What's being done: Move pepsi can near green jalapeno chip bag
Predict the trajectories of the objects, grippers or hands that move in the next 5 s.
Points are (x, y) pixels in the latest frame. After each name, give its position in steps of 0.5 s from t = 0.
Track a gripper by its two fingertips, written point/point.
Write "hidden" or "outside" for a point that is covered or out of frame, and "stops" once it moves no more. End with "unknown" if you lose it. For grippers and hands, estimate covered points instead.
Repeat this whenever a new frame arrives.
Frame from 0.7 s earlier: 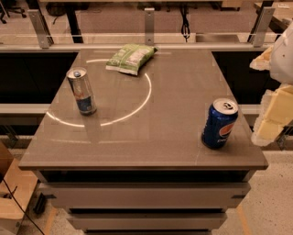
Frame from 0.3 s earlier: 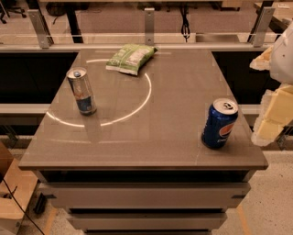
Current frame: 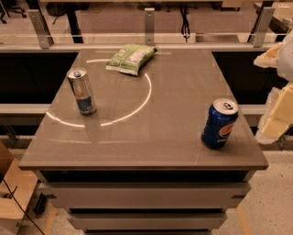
blue pepsi can: (220, 123) (220, 123) (220, 123) (219, 123) (219, 122) (222, 110) (220, 102) (212, 98) (191, 84) (177, 71) (172, 67)
robot gripper: (259, 139)/(255, 62) (251, 141)/(250, 67) (241, 140)/(241, 77) (229, 137)/(231, 90) (217, 133)/(221, 102) (218, 121)/(224, 90) (216, 113)/(222, 83) (208, 109)/(215, 79) (186, 93)/(194, 66) (171, 78)/(181, 54) (166, 72)/(174, 51)

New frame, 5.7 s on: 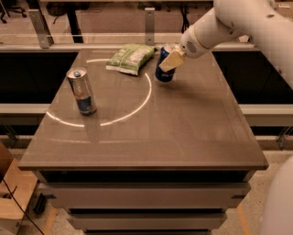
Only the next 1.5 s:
blue pepsi can: (168, 63) (161, 64) (155, 64) (151, 65)
robot gripper: (161, 67)/(168, 50) (155, 67)/(162, 50) (150, 67)/(157, 50) (145, 68)/(153, 51)

